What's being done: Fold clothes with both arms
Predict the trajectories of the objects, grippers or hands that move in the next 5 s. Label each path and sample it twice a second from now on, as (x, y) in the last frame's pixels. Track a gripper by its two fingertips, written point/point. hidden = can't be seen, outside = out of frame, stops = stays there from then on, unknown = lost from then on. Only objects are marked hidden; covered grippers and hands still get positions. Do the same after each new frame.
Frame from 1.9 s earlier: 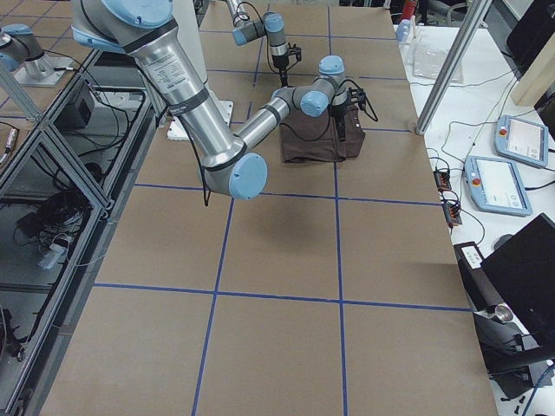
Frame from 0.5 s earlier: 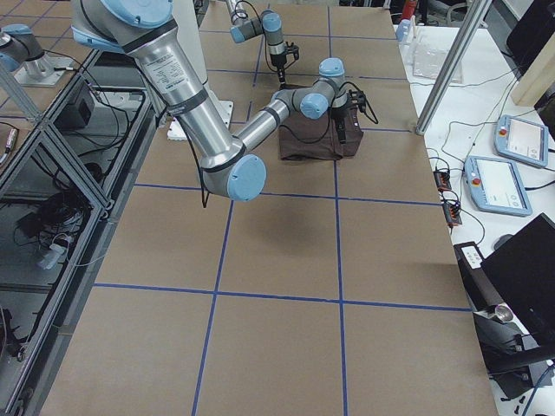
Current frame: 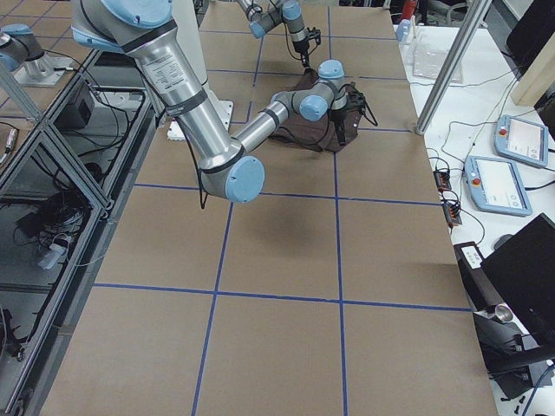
dark brown T-shirt: (317, 114) (338, 103) (343, 101) (347, 99) (350, 98) (350, 98) (350, 98) (350, 98) (350, 98) (350, 99) (346, 103)
robot's left gripper: (315, 70)/(315, 70) (356, 65)/(356, 65) (374, 63)/(374, 64) (362, 57)/(360, 64) (351, 50)/(348, 58) stops
robot's right gripper: (340, 129)/(342, 145) (340, 128)/(342, 144) (338, 127)/(340, 143) (334, 115)/(334, 131) (338, 109)/(335, 120) (341, 112)/(339, 122) (341, 118)/(338, 127) (338, 120)/(336, 129) (337, 122)/(335, 129) (336, 125)/(336, 125) (331, 128)/(331, 128)

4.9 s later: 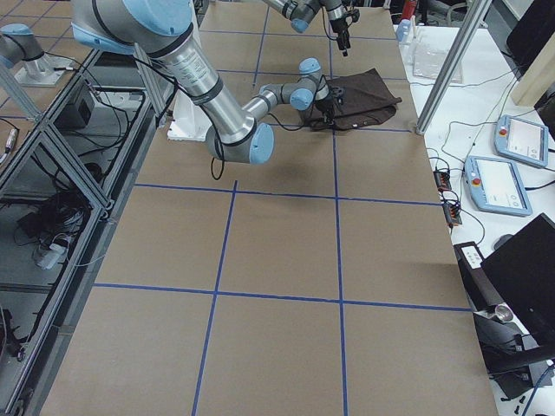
dark brown T-shirt: (349, 101) (330, 116) (313, 131) (310, 133) stops
robot's right gripper: (333, 126)/(333, 126) (305, 136)/(305, 136) (279, 150)/(279, 150) (273, 146)/(273, 153) (261, 136)/(265, 150) (253, 131)/(259, 141) (252, 138)/(256, 142) (252, 137)/(255, 141) (257, 136)/(257, 136) (257, 137)/(258, 137) (255, 148)/(255, 149)

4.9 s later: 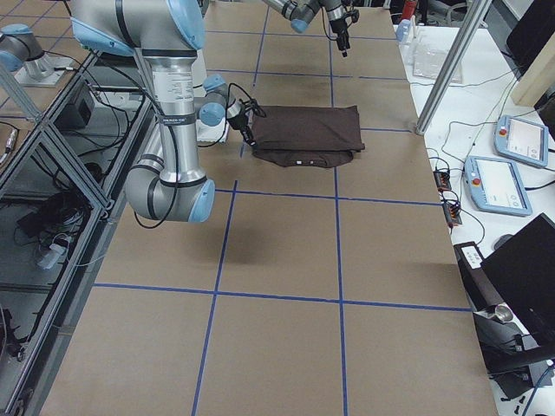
robot's left gripper: (347, 50)/(344, 58) (347, 50)/(344, 58) (347, 50)/(344, 57) (334, 55)/(332, 61) (297, 70)/(298, 72) (271, 90)/(274, 90) (256, 104)/(259, 105) (252, 107)/(255, 109) (250, 108)/(253, 110) stops
robot's right gripper: (256, 147)/(256, 147) (251, 153)/(251, 153) (249, 139)/(249, 148) (249, 115)/(250, 133) (261, 115)/(259, 134) (276, 126)/(270, 145) (280, 133)/(274, 151) stops

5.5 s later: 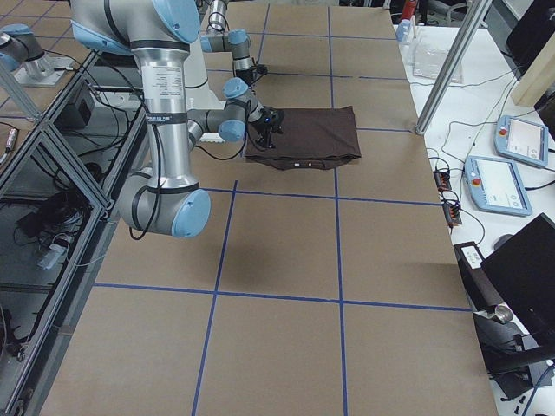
dark brown T-shirt: (303, 137) (303, 137) (303, 137) (303, 137) (303, 137) (303, 137) (303, 137) (301, 135) (298, 132) (296, 129) (292, 126)
robot's left gripper: (251, 110)/(251, 111) (251, 110)/(251, 110) (251, 110)/(251, 110) (251, 110)/(251, 110) (251, 110)/(251, 110) (251, 110)/(251, 110) (250, 110)/(251, 110) (250, 110)/(251, 110) (251, 109)/(251, 109) (248, 89)/(248, 89) (240, 58)/(240, 58)
robot's right gripper: (280, 134)/(273, 148) (272, 139)/(264, 152) (261, 147)/(254, 157) (257, 151)/(251, 159) (257, 153)/(252, 161) (258, 154)/(253, 162) (258, 155)/(253, 162) (257, 154)/(255, 158) (256, 154)/(256, 155) (255, 137)/(255, 137) (239, 112)/(239, 112)

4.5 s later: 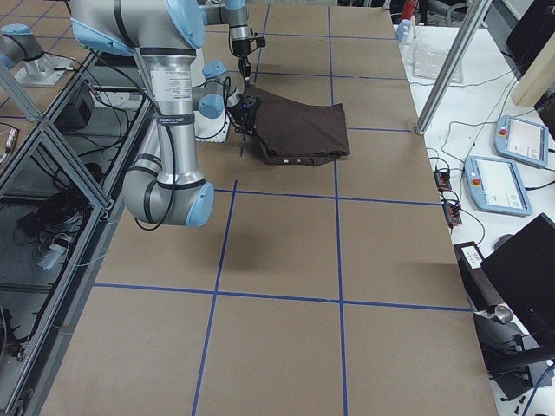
dark brown T-shirt: (296, 129) (292, 126) (288, 123) (284, 120) (286, 123) stops
robot's left gripper: (248, 89)/(248, 89) (239, 58)/(240, 58) (259, 63)/(259, 63) (287, 69)/(287, 69) (301, 84)/(302, 84) (305, 93)/(305, 93) (306, 94)/(306, 94) (306, 92)/(307, 94) (312, 79)/(313, 88) stops
robot's right gripper: (255, 136)/(255, 137) (239, 111)/(238, 112) (259, 111)/(258, 112) (280, 116)/(280, 117) (294, 129)/(294, 129) (298, 138)/(298, 139) (301, 140)/(301, 141) (306, 135)/(302, 143) (302, 119)/(296, 133) (289, 122)/(287, 134) (287, 128)/(288, 139)

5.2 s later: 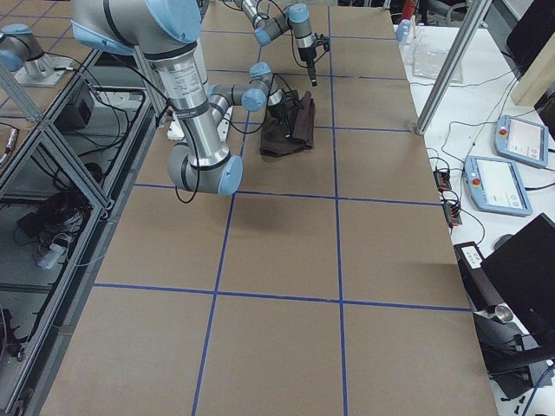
robot's left gripper: (313, 78)/(314, 86) (313, 78)/(314, 86) (312, 78)/(313, 87) (303, 87)/(303, 96) (291, 97)/(290, 107) (294, 99)/(294, 109) (310, 96)/(311, 107) (330, 88)/(331, 99) (334, 75)/(332, 84) stops
robot's right gripper: (290, 129)/(291, 140) (307, 136)/(309, 147) (335, 139)/(336, 149) (339, 130)/(341, 143) (338, 130)/(341, 142) (338, 130)/(340, 143) (338, 131)/(340, 144) (336, 128)/(337, 141) (321, 119)/(320, 132) (311, 125)/(311, 134) (308, 131)/(308, 139)

